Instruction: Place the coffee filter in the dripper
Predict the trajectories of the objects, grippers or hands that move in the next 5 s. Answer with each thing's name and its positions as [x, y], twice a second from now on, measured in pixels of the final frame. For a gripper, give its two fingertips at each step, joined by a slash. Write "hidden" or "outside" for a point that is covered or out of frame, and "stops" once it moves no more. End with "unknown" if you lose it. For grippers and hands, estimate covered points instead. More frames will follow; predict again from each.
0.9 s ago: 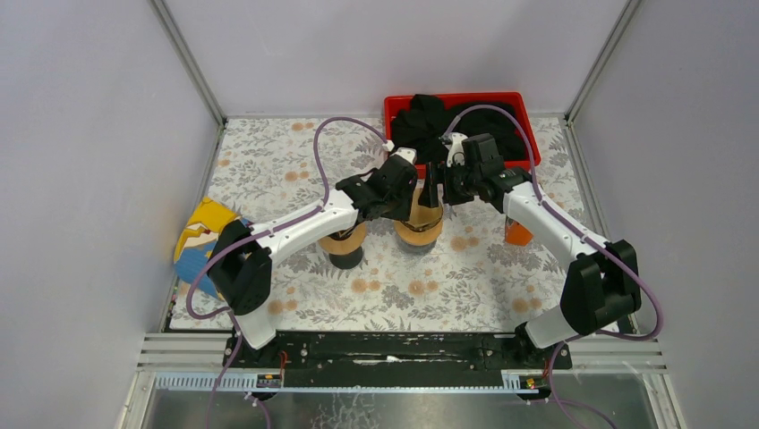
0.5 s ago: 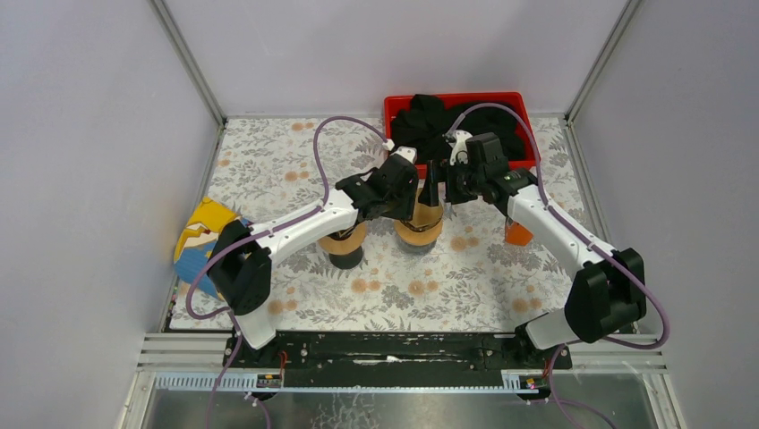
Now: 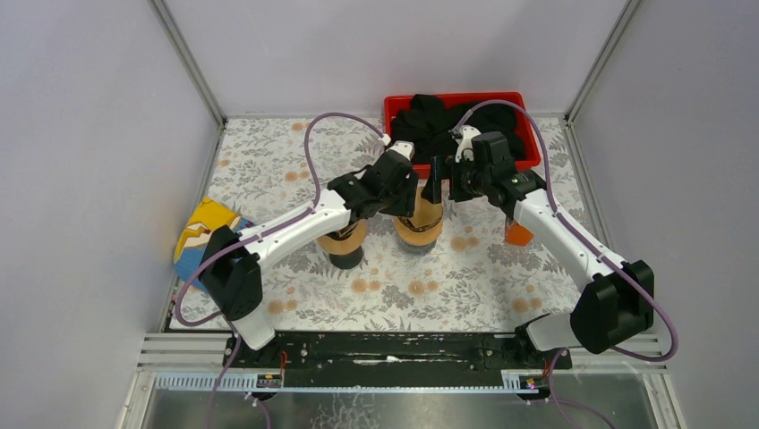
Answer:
robot's right gripper: [423, 194]/[450, 189] [426, 199]/[454, 194] [431, 204]/[459, 200] [431, 208]/[460, 205] [432, 209]/[460, 206] [424, 209]/[452, 207] [422, 222]/[449, 219] [425, 222]/[453, 219] [415, 220]/[443, 217] [411, 225]/[438, 222] [415, 220]/[443, 216]

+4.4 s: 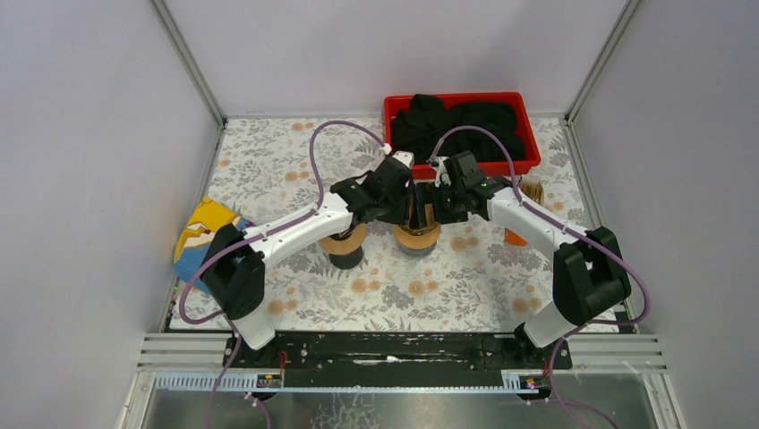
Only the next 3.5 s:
robot's left gripper: [395, 214]/[406, 216] [395, 214]/[406, 216] [393, 212]/[408, 215] [390, 205]/[409, 208] [353, 170]/[387, 171] [288, 176]/[326, 171] [247, 199]/[284, 193] [246, 201]/[283, 194]
robot's right gripper: [411, 225]/[438, 222] [414, 221]/[441, 217] [418, 213]/[447, 209] [420, 207]/[449, 202] [451, 183]/[486, 181] [493, 185]/[533, 187] [511, 198]/[551, 202] [513, 202]/[553, 205]

